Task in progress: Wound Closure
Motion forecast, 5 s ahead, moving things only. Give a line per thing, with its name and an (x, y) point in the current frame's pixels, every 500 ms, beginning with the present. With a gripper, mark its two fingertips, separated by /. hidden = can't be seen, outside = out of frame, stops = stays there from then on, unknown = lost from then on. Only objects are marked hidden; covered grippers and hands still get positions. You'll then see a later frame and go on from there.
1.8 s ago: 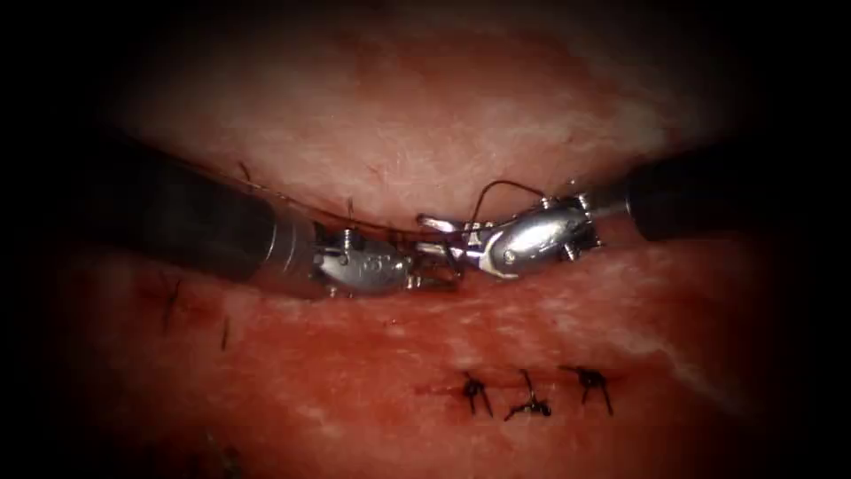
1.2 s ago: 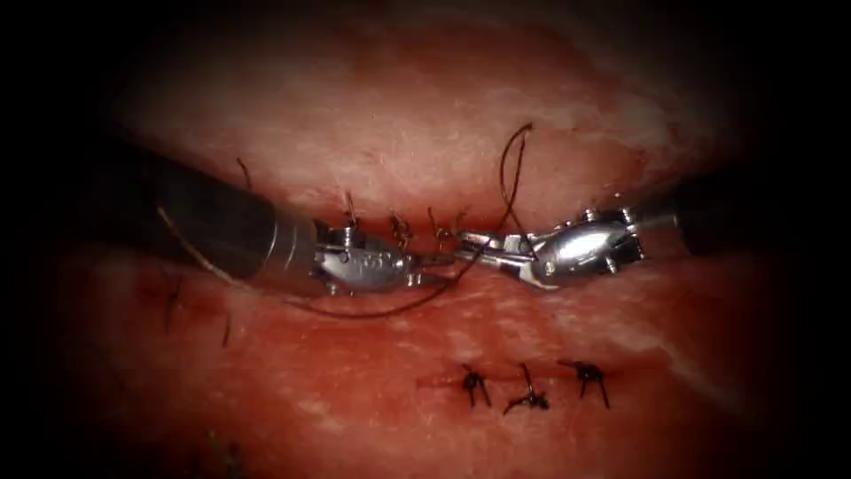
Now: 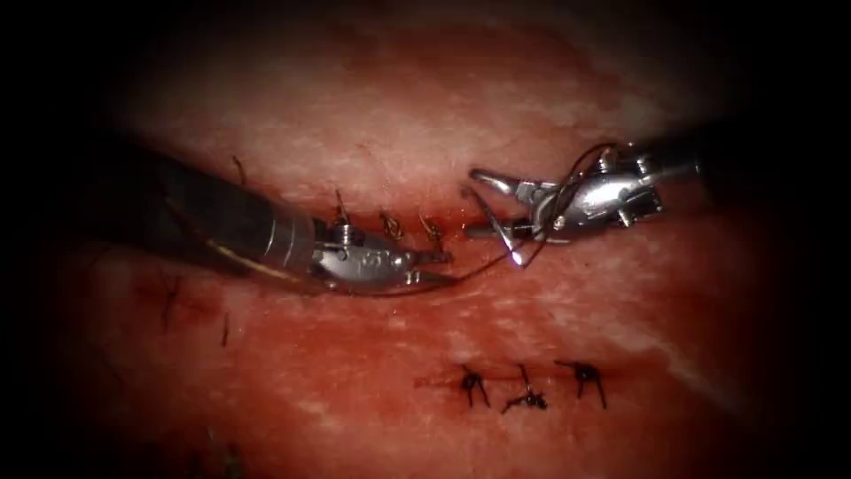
curved suture needle: (496, 226) (488, 225) (480, 226) (478, 226) (497, 207) (499, 215) (489, 227) (478, 242) (474, 248) (474, 225) (473, 220)
dark suture thread: (419, 266) (415, 266) (411, 265) (406, 250) (406, 210) (398, 212) (388, 217) (386, 224) (390, 221) (397, 200) (395, 196)
right gripper: (471, 173)/(464, 232) (466, 175)/(462, 234) (455, 180)/(455, 239) (427, 190)/(436, 240) (439, 186)/(445, 209) (455, 182)/(456, 203) (455, 191)/(453, 210) (447, 213)/(445, 230) (457, 220)/(452, 248) (490, 189)/(477, 245) (473, 186)/(461, 242)

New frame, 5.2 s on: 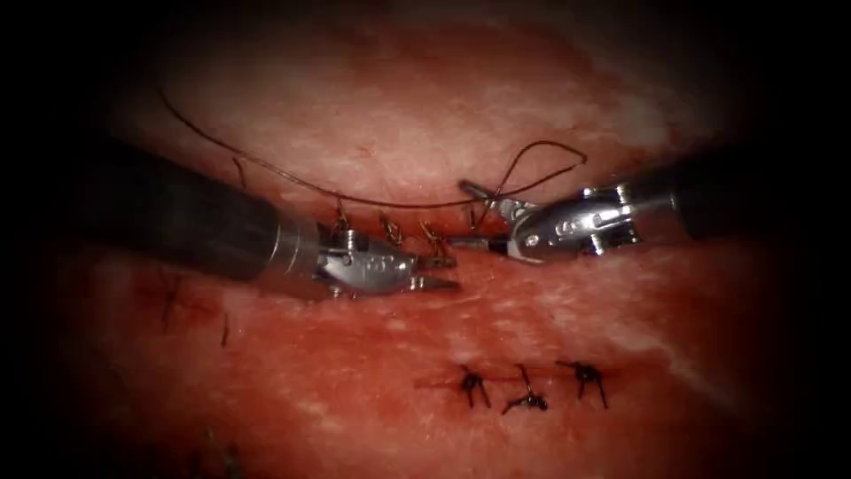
curved suture needle: (473, 220) (473, 209) (479, 203) (486, 196) (494, 187) (500, 175) (504, 162) (507, 144) (491, 140) (482, 139) (476, 137)
dark suture thread: (395, 196) (396, 174) (394, 184) (396, 189) (404, 184) (406, 175) (406, 164) (411, 137) (418, 81) (404, 64) (385, 57)
left gripper: (456, 262)/(460, 286) (456, 262)/(460, 286) (469, 260)/(473, 285) (476, 260)/(480, 285) stops
right gripper: (460, 184)/(448, 241) (463, 192)/(460, 209) (467, 179)/(464, 196) (473, 167)/(470, 183) (481, 154)/(477, 171) (485, 145)/(481, 163) (487, 137)/(485, 156) (490, 123)/(487, 142) (489, 108)/(486, 126) (483, 100)/(480, 116) (476, 93)/(473, 109)

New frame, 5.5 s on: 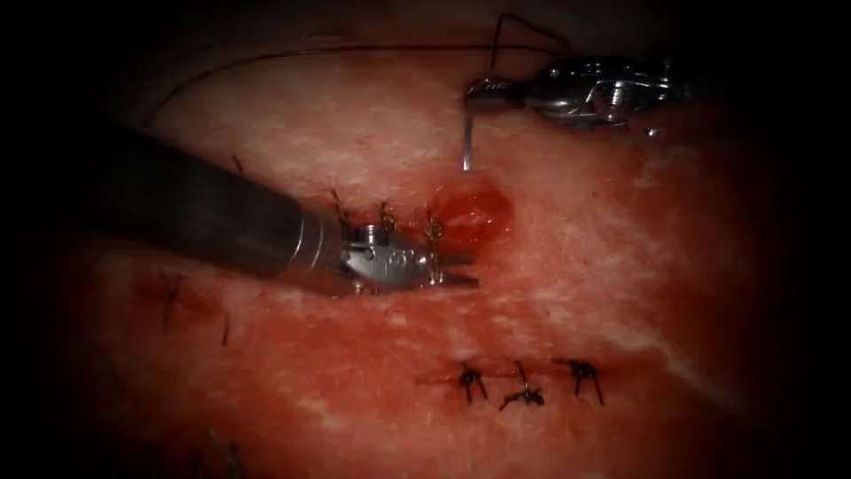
curved suture needle: (469, 136) (473, 165) (475, 200) (471, 239) (471, 204) (471, 205) (471, 206) (463, 190) (475, 250) (481, 226) (487, 202)
dark suture thread: (366, 51) (356, 56) (356, 75) (384, 125) (379, 73) (382, 75) (386, 76) (406, 53) (372, 120) (348, 165) (324, 210)
left gripper: (475, 259)/(479, 283) (475, 260)/(478, 284) (473, 261)/(475, 284) (464, 259)/(467, 282) (459, 250)/(461, 275) (472, 248)/(470, 280) (485, 246)/(479, 285) (483, 241)/(481, 259) (508, 290)/(511, 310) (515, 279)/(515, 299) (522, 267)/(520, 288)
right gripper: (469, 87)/(467, 101) (474, 115)/(470, 131) (476, 148)/(470, 167) (485, 185)/(473, 217) (557, 165)/(547, 210) (553, 164)/(541, 208) (548, 164)/(536, 205) (544, 166)/(532, 208) (543, 166)/(531, 210) (541, 171)/(539, 204) (540, 175)/(547, 197)

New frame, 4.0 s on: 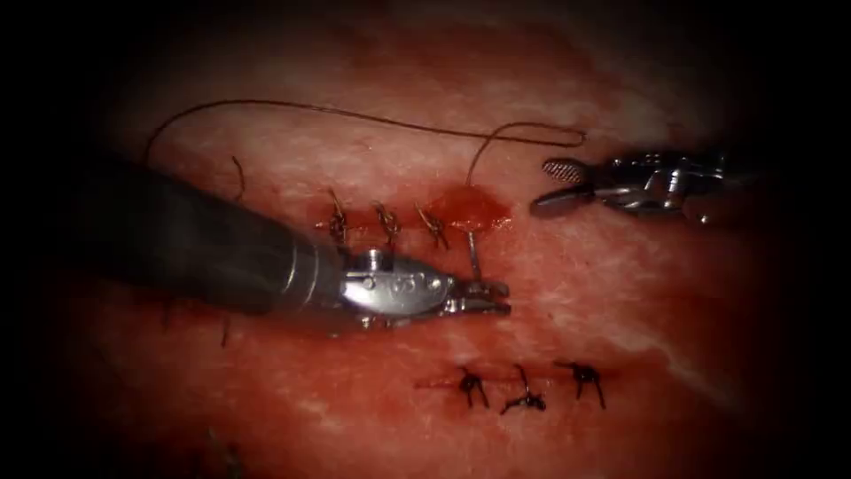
curved suture needle: (475, 250) (481, 226) (487, 202) (500, 214) (504, 219) (501, 222) (508, 226) (525, 221) (522, 208) (513, 210) (504, 206)
dark suture thread: (372, 120) (348, 165) (324, 210) (319, 225) (319, 226) (319, 225) (322, 222) (326, 210) (322, 193) (315, 187) (356, 133)
left gripper: (508, 290)/(511, 310) (515, 279)/(515, 299) (522, 267)/(520, 288) (534, 281)/(532, 303) (538, 286)/(536, 308) (542, 289)/(539, 312) (530, 261)/(535, 324) (494, 226)/(504, 304) (473, 235)/(471, 243) (470, 217)/(468, 225) (467, 209)/(465, 216)
right gripper: (543, 166)/(531, 210) (541, 171)/(539, 204) (540, 175)/(547, 197) (507, 179)/(513, 201) (486, 189)/(495, 211) (475, 194)/(482, 208) (480, 192)/(484, 201) (502, 176)/(505, 187) (507, 157)/(507, 169) (497, 155)/(498, 166) (491, 149)/(492, 159)

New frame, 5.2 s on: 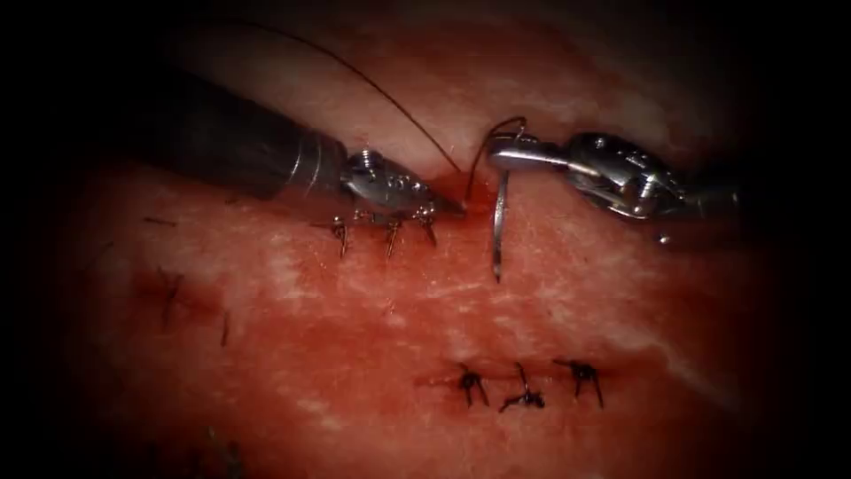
curved suture needle: (500, 204) (491, 195) (481, 186) (475, 203) (471, 216) (473, 213) stops
dark suture thread: (386, 97) (392, 99) (399, 101) (403, 94) (404, 88) (382, 85) (315, 90) (326, 77) (341, 75) (353, 72) (357, 69)
left gripper: (467, 208)/(464, 214) (465, 218)/(461, 226) (464, 229)/(459, 237) (460, 233)/(455, 240) (458, 234)/(453, 241) (468, 244)/(464, 250) (499, 300)/(495, 308) (489, 301)/(485, 309) (487, 296)/(484, 304) (485, 293)/(482, 301) (480, 292)/(477, 300)
right gripper: (488, 145)/(489, 156) (484, 124)/(483, 136) (480, 104)/(476, 117) (466, 122)/(461, 139) (455, 141)/(450, 159) (455, 153)/(453, 173) (458, 147)/(457, 165) (461, 142)/(460, 161) (463, 141)/(462, 160) (465, 138)/(463, 156) (468, 133)/(466, 149)

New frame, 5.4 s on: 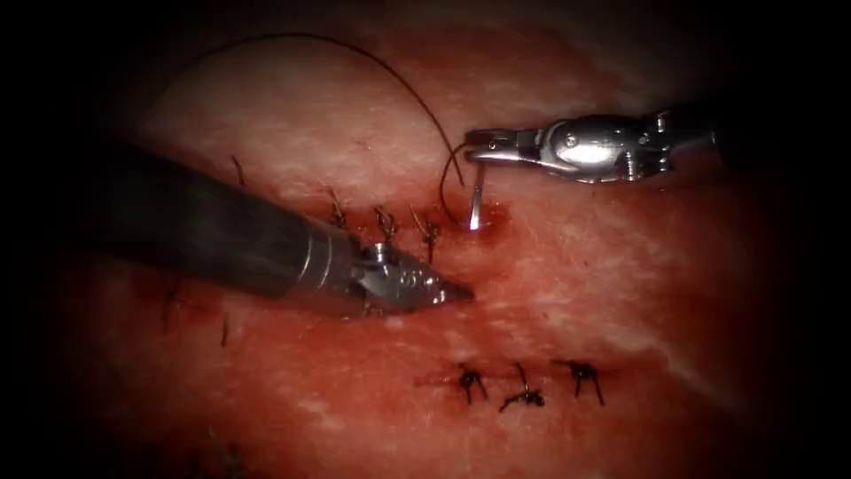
curved suture needle: (476, 212) (477, 216) (478, 214) (475, 219) (469, 230) (470, 235) (471, 240) (473, 242) (475, 237) (474, 247) (473, 271)
dark suture thread: (359, 69) (359, 71) (373, 72) (379, 76) (379, 80) (382, 82) (384, 85) (391, 90) (406, 100) (421, 112) (429, 121)
left gripper: (475, 291)/(472, 299) (473, 294)/(471, 302) (473, 296)/(471, 304) (472, 299)/(470, 307) (471, 303)/(468, 310) (468, 307)/(465, 314) (466, 312)/(463, 318) (464, 314)/(461, 321) (464, 314)/(461, 321) (465, 311)/(462, 318) (465, 305)/(462, 313)
right gripper: (465, 136)/(464, 153) (464, 142)/(464, 158) (462, 141)/(462, 156) (453, 150)/(453, 165) (440, 165)/(440, 181) (440, 174)/(439, 190) (440, 182)/(437, 198) (442, 188)/(438, 202) (448, 188)/(444, 199) (449, 209)/(445, 218) (445, 243)/(442, 251)

